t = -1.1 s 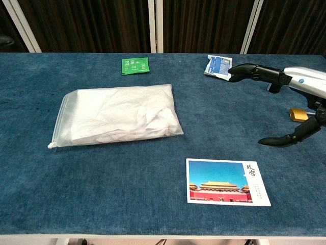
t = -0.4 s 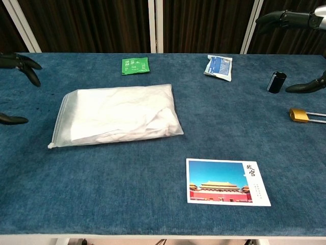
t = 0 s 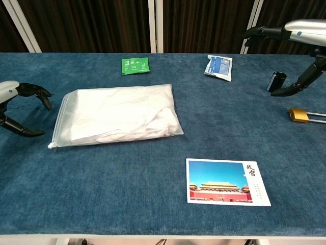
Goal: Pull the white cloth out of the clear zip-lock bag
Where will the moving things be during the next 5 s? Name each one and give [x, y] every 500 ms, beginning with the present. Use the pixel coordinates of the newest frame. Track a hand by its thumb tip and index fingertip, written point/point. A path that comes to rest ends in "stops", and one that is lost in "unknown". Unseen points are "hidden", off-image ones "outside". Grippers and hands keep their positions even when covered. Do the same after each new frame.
clear zip-lock bag: [117, 115] [117, 115] [118, 115] [121, 115] [129, 114] [131, 114] [134, 115] [134, 117] [132, 118] stops
folded white cloth: [124, 114] [124, 114] [124, 114] [127, 114] [135, 114] [137, 114] [141, 115] [139, 116] [138, 117] [134, 118] [133, 120]
left robot hand: [45, 133]/[51, 109] [56, 128]/[60, 112] [57, 133]/[63, 111] [67, 136]/[76, 109] [76, 136]/[84, 111] [79, 134]/[87, 111] [84, 133]/[91, 112] [85, 134]/[92, 114] [84, 134]/[90, 117] [80, 136]/[87, 120] [80, 137]/[86, 122]
right robot hand: [270, 94]/[242, 36] [255, 92]/[229, 39] [255, 95]/[229, 42] [247, 106]/[221, 57] [244, 108]/[220, 61] [232, 114]/[210, 71] [201, 124]/[183, 90] [187, 131]/[169, 95] [187, 129]/[168, 93] [216, 116]/[190, 69] [207, 95]/[189, 69]

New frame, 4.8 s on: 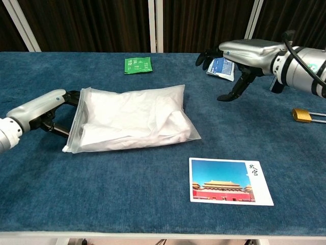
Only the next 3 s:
clear zip-lock bag: [131, 119] [129, 120] [129, 120] [135, 118] [167, 110] [212, 105] [242, 105]
folded white cloth: [134, 119] [132, 120] [132, 120] [130, 119] [126, 114] [118, 114] [112, 116]
left robot hand: [81, 137]/[87, 121] [78, 137]/[85, 122] [78, 137]/[85, 122] [76, 136]/[81, 123] [72, 129]/[73, 120] [55, 119]/[56, 112] [42, 117]/[44, 110]
right robot hand: [217, 99]/[196, 65] [191, 90]/[178, 74] [176, 92]/[172, 86] [184, 88]/[183, 83] [217, 74]/[215, 70] [263, 67]/[260, 62] [292, 72]/[287, 68]

